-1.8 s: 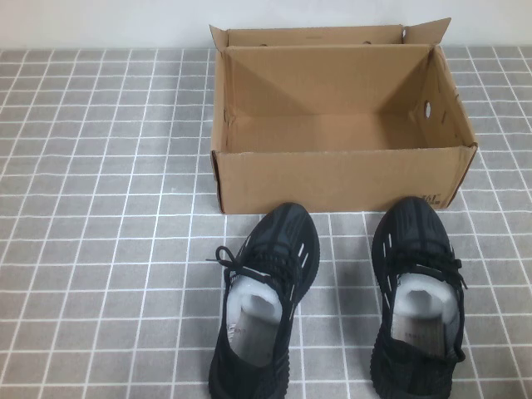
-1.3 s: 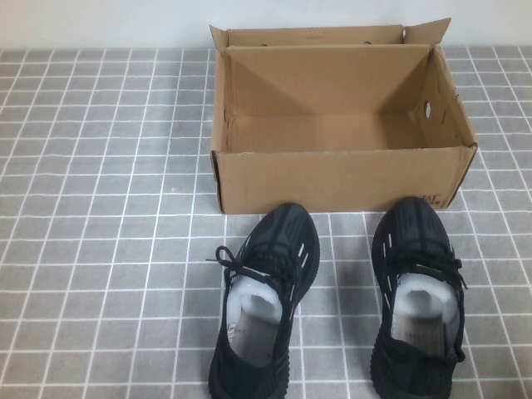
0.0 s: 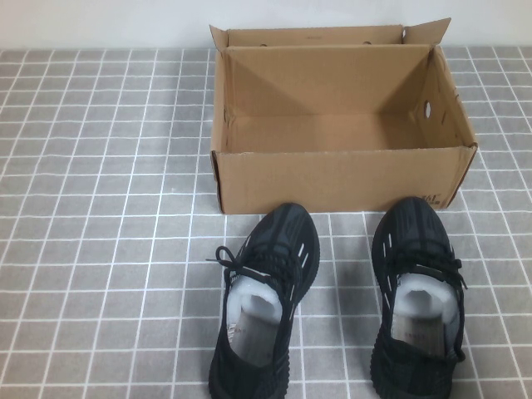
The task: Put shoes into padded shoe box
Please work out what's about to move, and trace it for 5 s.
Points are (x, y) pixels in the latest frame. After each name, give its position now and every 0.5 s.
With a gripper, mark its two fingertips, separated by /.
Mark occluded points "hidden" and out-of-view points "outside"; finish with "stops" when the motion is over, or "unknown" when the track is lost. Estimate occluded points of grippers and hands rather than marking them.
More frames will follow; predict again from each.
black sneaker: (417, 301) (417, 301) (417, 301) (417, 301) (418, 301) (418, 301) (418, 302) (405, 299) (366, 208) (321, 95) (308, 66)
robot's right gripper: outside outside outside outside outside (444, 257)/(461, 226) (419, 252)/(428, 234) (428, 222)/(428, 222) (429, 135)/(429, 135) outside outside

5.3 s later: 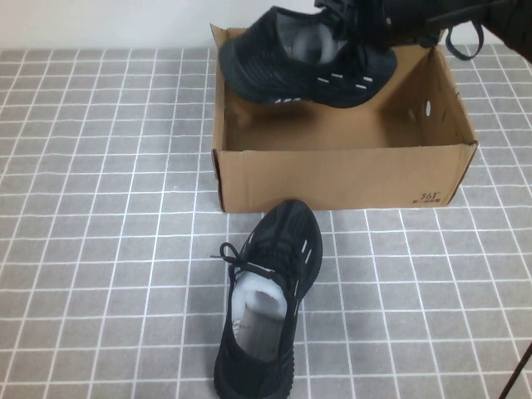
black sneaker: (306, 61) (313, 87) (319, 105) (322, 109) stops
robot's right gripper: outside outside (337, 21)/(337, 21) (320, 20)/(337, 24) outside outside (489, 154)/(489, 154) (515, 166)/(515, 166) outside outside outside

